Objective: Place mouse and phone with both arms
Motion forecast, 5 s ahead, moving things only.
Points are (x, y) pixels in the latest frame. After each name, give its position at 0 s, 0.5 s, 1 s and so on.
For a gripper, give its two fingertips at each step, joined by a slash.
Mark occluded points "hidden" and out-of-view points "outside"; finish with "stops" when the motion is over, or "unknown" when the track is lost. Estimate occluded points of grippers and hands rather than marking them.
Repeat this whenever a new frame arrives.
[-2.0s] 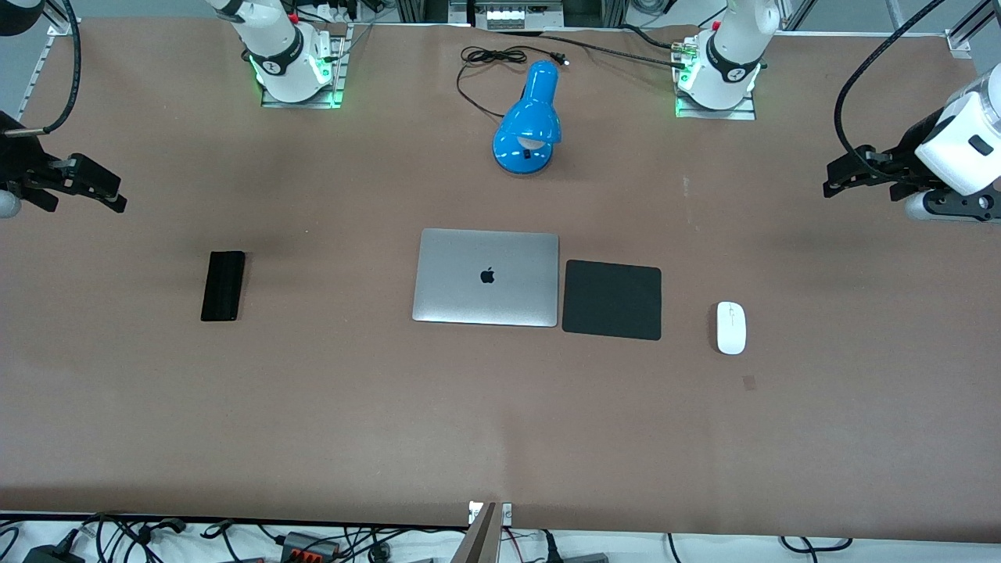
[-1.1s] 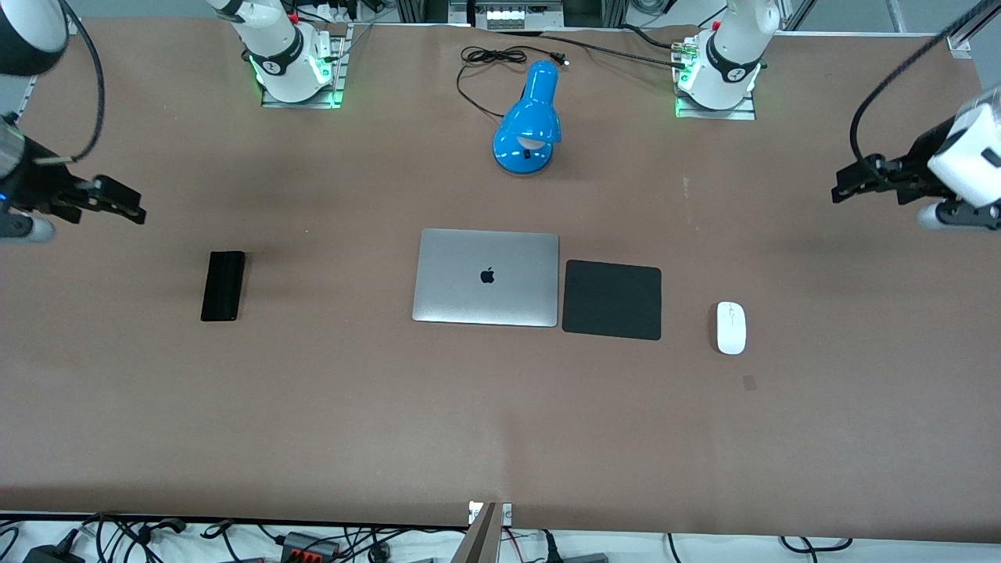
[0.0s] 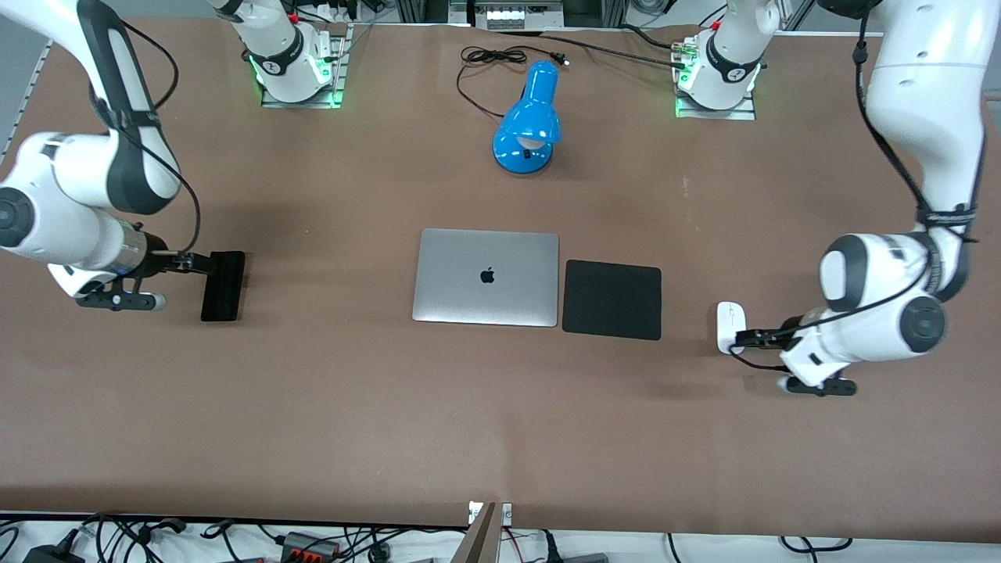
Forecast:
black phone: (224, 286) (224, 286) (224, 286) (224, 286) (224, 286) (224, 286) (224, 283) (234, 283) (288, 284) (339, 284) (378, 282)
white computer mouse: (730, 327) (730, 327) (730, 327) (730, 327) (729, 327) (727, 327) (727, 327) (698, 325) (651, 311) (620, 302) (619, 303)
robot's left gripper: (737, 338)/(778, 340) (717, 329)/(758, 333) (714, 323)/(754, 327) (713, 321)/(752, 325) (710, 321)/(749, 326) (714, 322)/(742, 325) (715, 323)/(741, 326) (682, 321)/(710, 326) (613, 297)/(640, 302) (607, 298)/(633, 303) (603, 301)/(642, 308)
robot's right gripper: (166, 266)/(211, 269) (193, 278)/(233, 282) (202, 278)/(241, 281) (205, 281)/(244, 284) (206, 282)/(243, 284) (207, 284)/(239, 286) (208, 281)/(239, 283) (217, 281)/(250, 281) (272, 281)/(306, 284) (327, 279)/(360, 284) (360, 277)/(391, 285)

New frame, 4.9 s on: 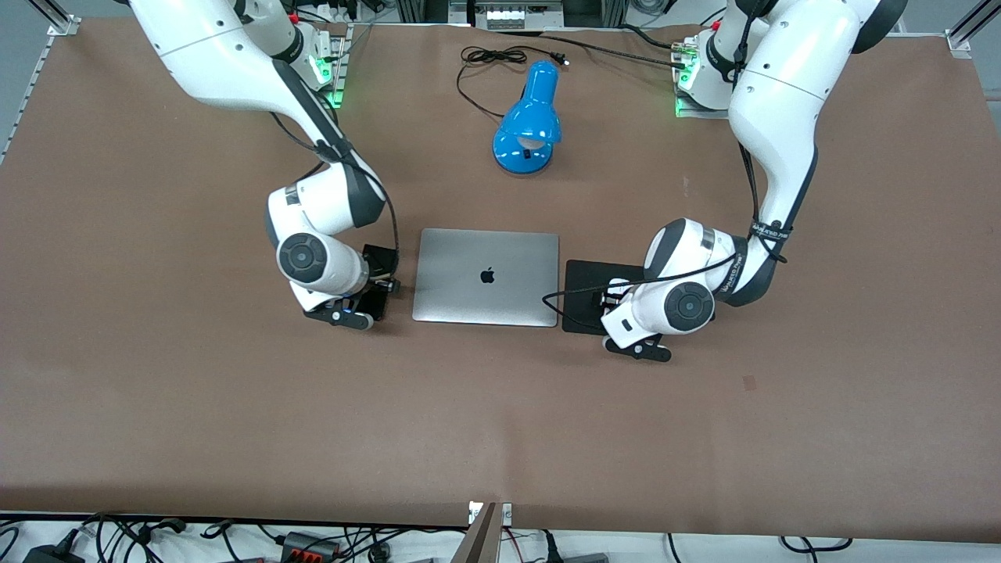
robot's left gripper: (603, 299)/(639, 306) (674, 313)/(717, 313) (809, 274)/(859, 264) (886, 235)/(942, 217) (871, 201)/(930, 188) (864, 196)/(925, 185) (857, 200)/(921, 191) (856, 204)/(920, 195) (843, 206)/(909, 199) (872, 203)/(938, 192) (859, 207)/(921, 198)
robot's right gripper: (355, 278)/(387, 285) (372, 279)/(403, 286) (369, 274)/(400, 281) (366, 270)/(398, 276) (368, 269)/(400, 275) (354, 271)/(396, 278) (263, 267)/(315, 272) (159, 273)/(218, 280) (37, 265)/(103, 268) (33, 246)/(101, 246) (58, 230)/(122, 230)

